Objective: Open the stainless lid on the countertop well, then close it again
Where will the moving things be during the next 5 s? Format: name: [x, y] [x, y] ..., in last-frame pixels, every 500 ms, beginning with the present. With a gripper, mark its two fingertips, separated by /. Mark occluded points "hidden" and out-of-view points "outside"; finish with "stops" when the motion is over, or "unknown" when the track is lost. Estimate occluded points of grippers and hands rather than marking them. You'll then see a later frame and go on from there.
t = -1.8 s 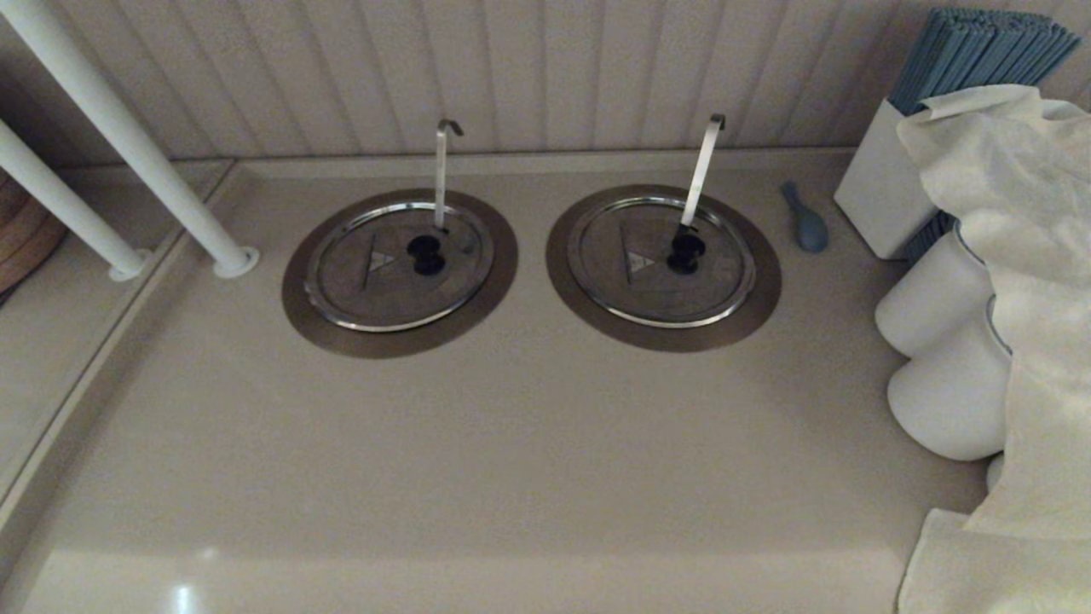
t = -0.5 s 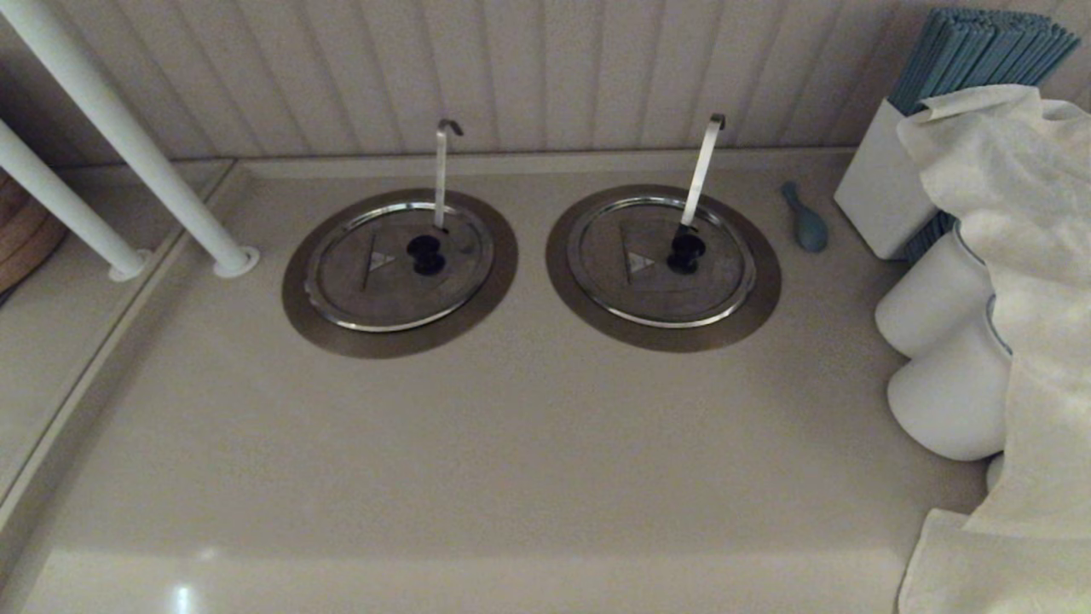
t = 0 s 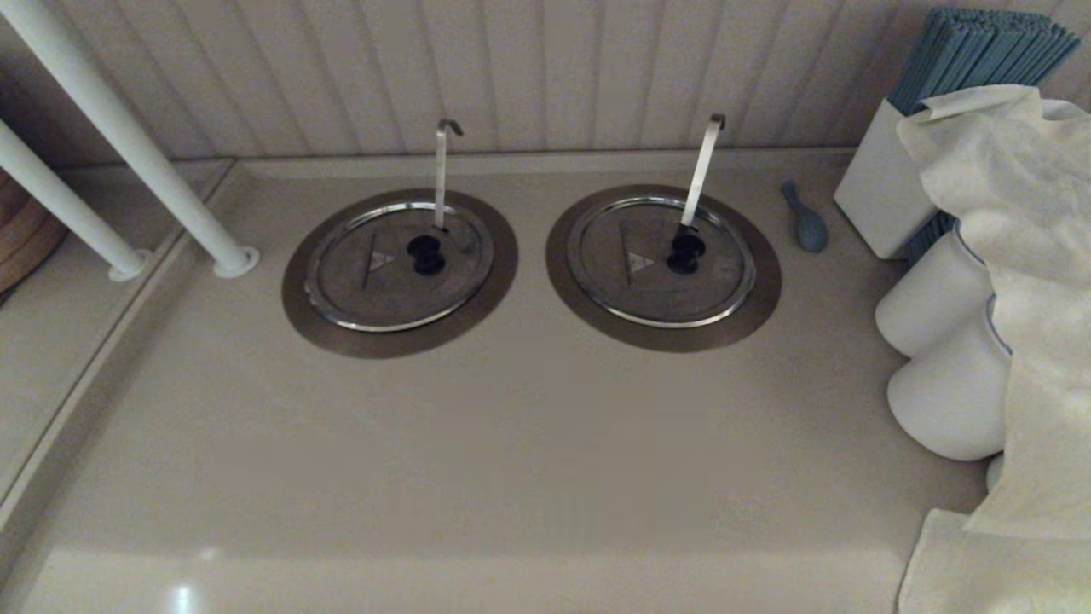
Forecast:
robot's left gripper: outside outside outside [284, 174]/[287, 173] [344, 250]/[378, 248] [360, 269]/[427, 272] [392, 273]/[465, 275] [391, 271]/[465, 268] [390, 268]/[460, 259] [391, 256]/[459, 244] [355, 242]/[426, 227]

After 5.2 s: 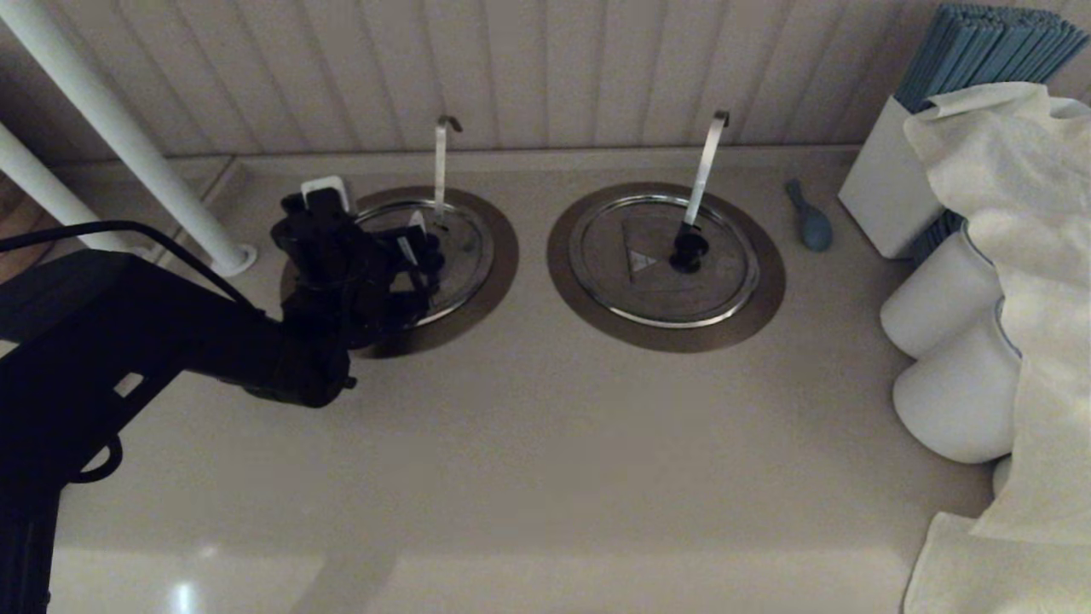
stainless hinged lid with black knob: [411, 258] [411, 258] [411, 258] [411, 258] [411, 258] [411, 257] [405, 253] [398, 248] [384, 241] [362, 235] [349, 233]
robot's left gripper: [348, 236]/[420, 221] [371, 246]/[442, 233] [398, 267]/[468, 258] [382, 269]/[452, 263] [370, 264]/[440, 257] [362, 254]/[433, 246] [354, 241]/[428, 231] [341, 223]/[418, 212] [311, 210]/[390, 197] [283, 197]/[364, 182] [236, 189]/[321, 172]

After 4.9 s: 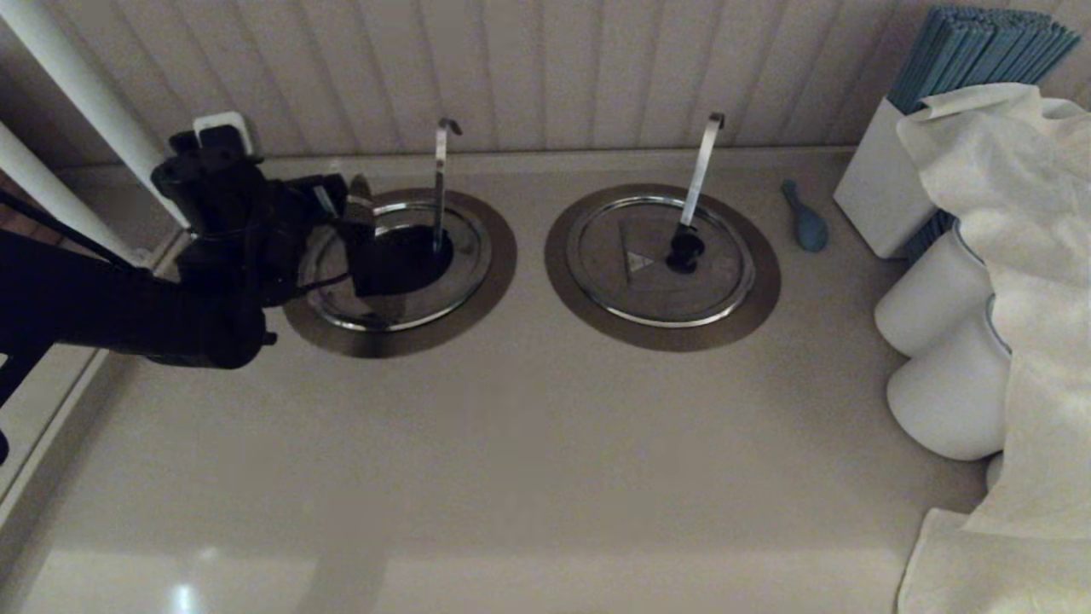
stainless hinged lid with black knob: [353, 234] [327, 232] [323, 244] stops
steel ladle with hooked handle: [442, 176] [442, 180] [449, 184] [450, 184] [450, 184] [450, 184] [450, 184] [449, 184] [431, 178] [404, 158] [397, 153]
robot's left gripper: [247, 192]/[331, 176] [143, 155]/[237, 134] [129, 103]/[232, 78] [297, 124]/[373, 120] [350, 147]/[414, 147] [388, 176]/[449, 177] [407, 195]/[467, 195] [418, 199]/[469, 197] [440, 190]/[445, 190] [423, 159]/[427, 159] [413, 149]/[417, 149]

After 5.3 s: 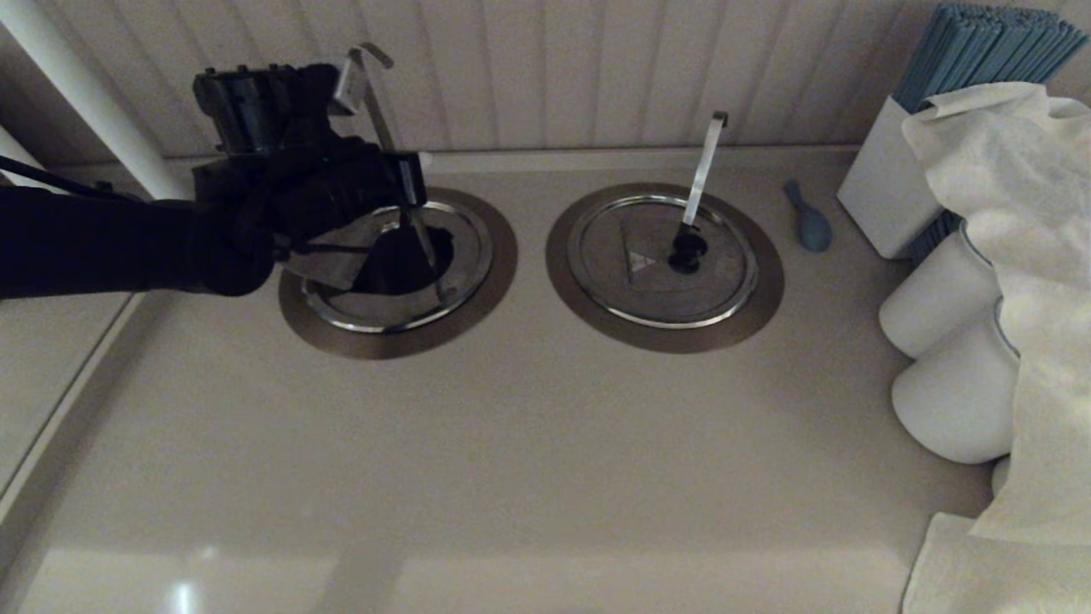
robot's left gripper: [422, 162]/[426, 163] [433, 204]/[437, 205] [393, 189]/[397, 190] [394, 164]/[399, 165] [409, 151]/[413, 151] [399, 168]/[403, 169] [383, 156]/[388, 157] [401, 158]/[405, 158] [408, 157]/[413, 157] [402, 192]/[407, 192] [378, 166]/[383, 167]

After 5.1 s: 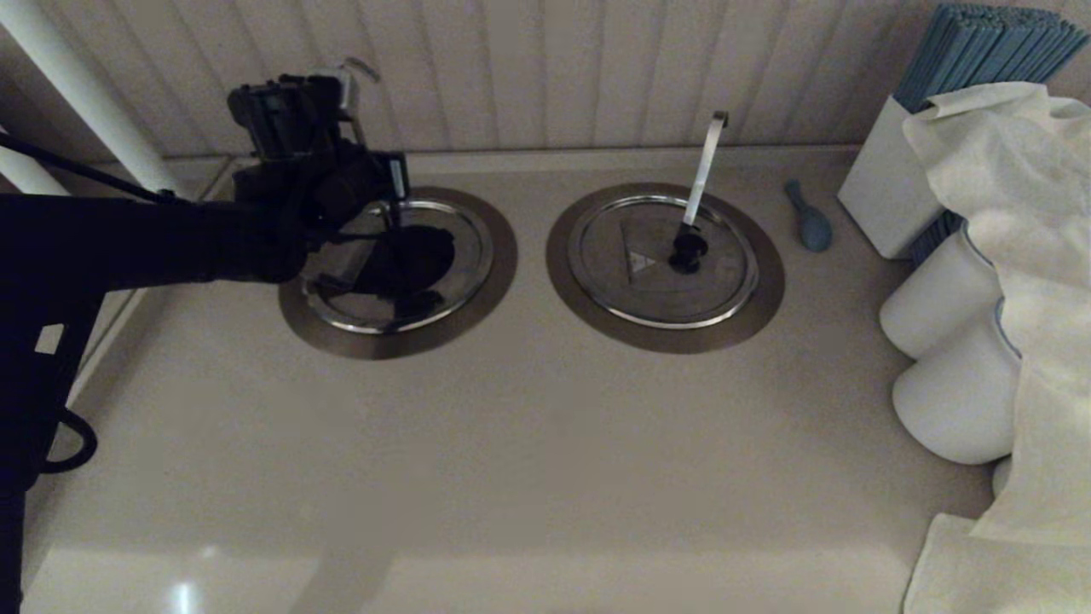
steel ladle with hooked handle: [372, 148] [391, 158] [405, 167] [412, 174] [419, 180] [420, 183] [419, 182] [419, 182] [419, 182] [431, 182] [447, 182]
robot's left gripper: [384, 159]/[388, 160] [405, 172]/[409, 172] [423, 200]/[428, 201] [426, 209]/[430, 210] [429, 214]/[433, 215] [430, 216]/[434, 217] [429, 213]/[433, 214] [429, 213]/[433, 213] [430, 211]/[434, 212] [436, 212]/[441, 212] [416, 207]/[459, 209]

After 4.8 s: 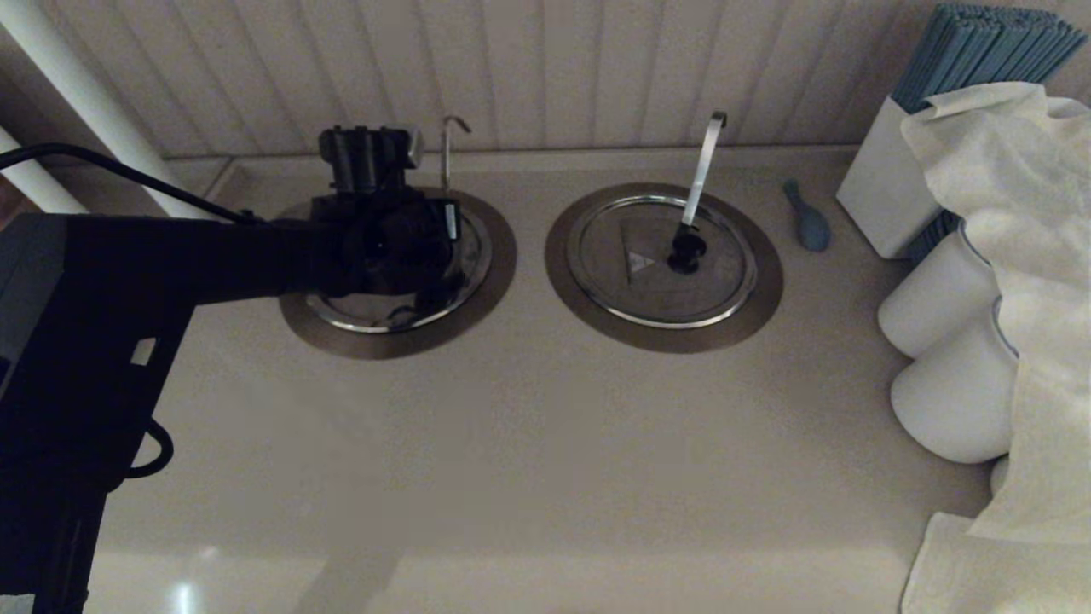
robot's left gripper: [422, 209]/[453, 211] [408, 204]/[464, 206] [374, 190]/[441, 191] [339, 194]/[414, 194] [279, 211]/[360, 189] [243, 280]/[315, 243] [231, 285]/[295, 246] [249, 299]/[308, 259] [277, 290]/[332, 252] [279, 280]/[335, 241] [286, 273]/[342, 233]

